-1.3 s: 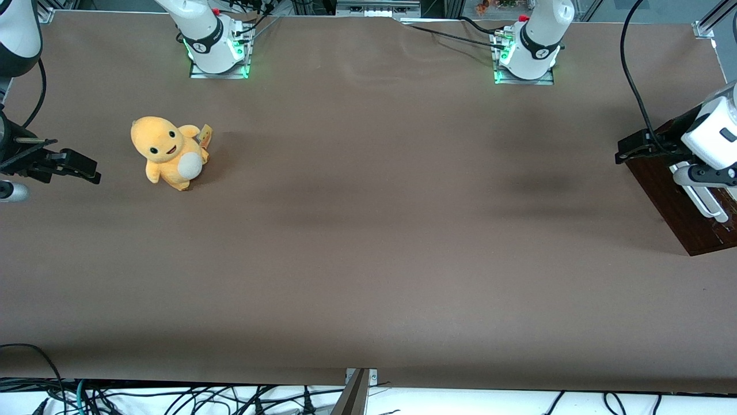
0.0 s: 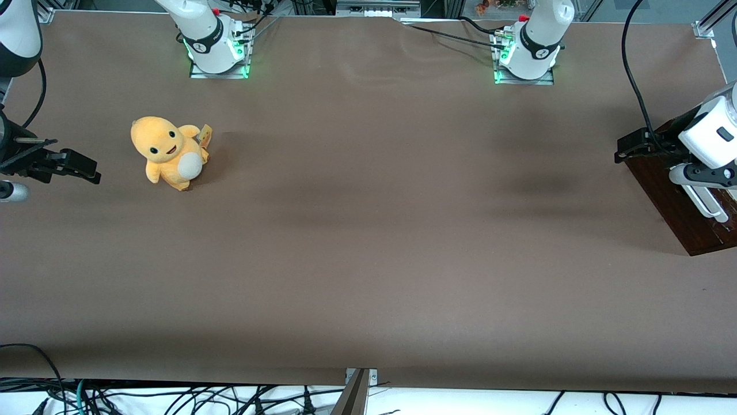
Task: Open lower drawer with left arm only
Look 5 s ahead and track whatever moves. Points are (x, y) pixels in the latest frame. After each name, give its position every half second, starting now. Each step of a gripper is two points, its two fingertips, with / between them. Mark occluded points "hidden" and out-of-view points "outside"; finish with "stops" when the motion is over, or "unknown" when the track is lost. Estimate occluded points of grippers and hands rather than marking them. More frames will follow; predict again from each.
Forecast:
wooden lower drawer with white handle: (726, 190) (726, 190) (726, 190) (726, 190) hidden hidden (726, 190) (726, 190) (725, 190) (719, 190) (704, 190)
gripper: (616, 159)/(661, 163) (616, 159)/(661, 163) (616, 158)/(661, 163) (611, 160)/(655, 163) (606, 171)/(650, 168) (641, 186)/(685, 183) (667, 190)/(708, 191) (677, 189)/(710, 191) (693, 189)/(705, 190) (685, 194)/(697, 195) (669, 201)/(680, 202)

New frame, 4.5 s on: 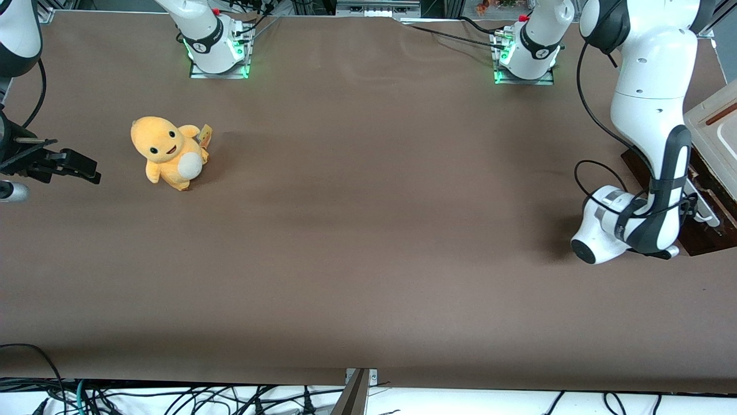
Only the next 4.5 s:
wooden lower drawer with white handle: (719, 190) (704, 190) (697, 190) stops
gripper: (685, 194)/(697, 195) (669, 201)/(680, 202) (662, 203)/(671, 204) (647, 209)/(681, 212) (606, 218)/(644, 216) (557, 231)/(595, 222) (624, 221)/(668, 219) (630, 172)/(679, 175) (606, 162)/(652, 167) unknown

